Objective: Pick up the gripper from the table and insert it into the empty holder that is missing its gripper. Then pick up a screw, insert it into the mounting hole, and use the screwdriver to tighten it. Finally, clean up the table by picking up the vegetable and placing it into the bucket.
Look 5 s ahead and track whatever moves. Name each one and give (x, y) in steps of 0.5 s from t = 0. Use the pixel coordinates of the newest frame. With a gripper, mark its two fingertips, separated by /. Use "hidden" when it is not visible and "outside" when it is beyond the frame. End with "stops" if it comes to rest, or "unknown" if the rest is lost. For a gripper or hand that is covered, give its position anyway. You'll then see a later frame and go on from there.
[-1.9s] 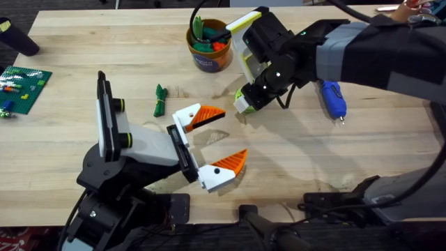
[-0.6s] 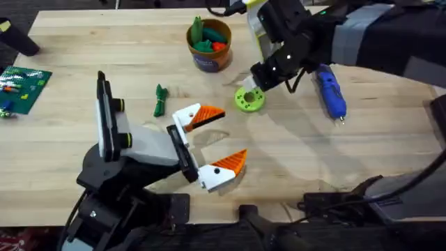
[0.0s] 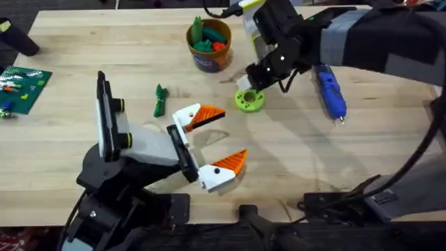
lime green ring-shaped screw holder: (249, 98) (249, 98) (249, 98) (246, 101) (245, 102) (245, 102) (245, 102) (242, 98) (241, 97) (244, 91) (247, 92)
robot's right gripper: (247, 85)/(258, 79) (247, 88)/(257, 82) (248, 87)/(254, 84) (250, 85)/(253, 84) (245, 89)/(260, 81) (246, 89)/(261, 81) (246, 90)/(261, 82) (248, 91)/(256, 86) (252, 88)/(252, 88) (257, 82)/(257, 82) (258, 81)/(258, 81)

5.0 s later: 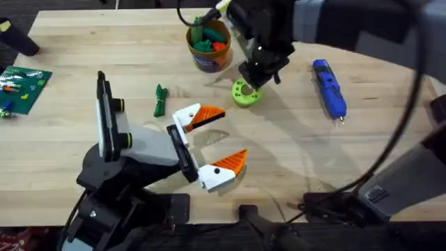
robot's right gripper: (258, 81)/(258, 81) (254, 92)/(269, 79) (258, 89)/(258, 89) (256, 90)/(256, 90) (254, 76)/(254, 76) (252, 64)/(252, 64) (220, 64)/(220, 64) (196, 90)/(196, 90) (190, 99)/(190, 99) (190, 102)/(190, 102) (189, 107)/(189, 107)

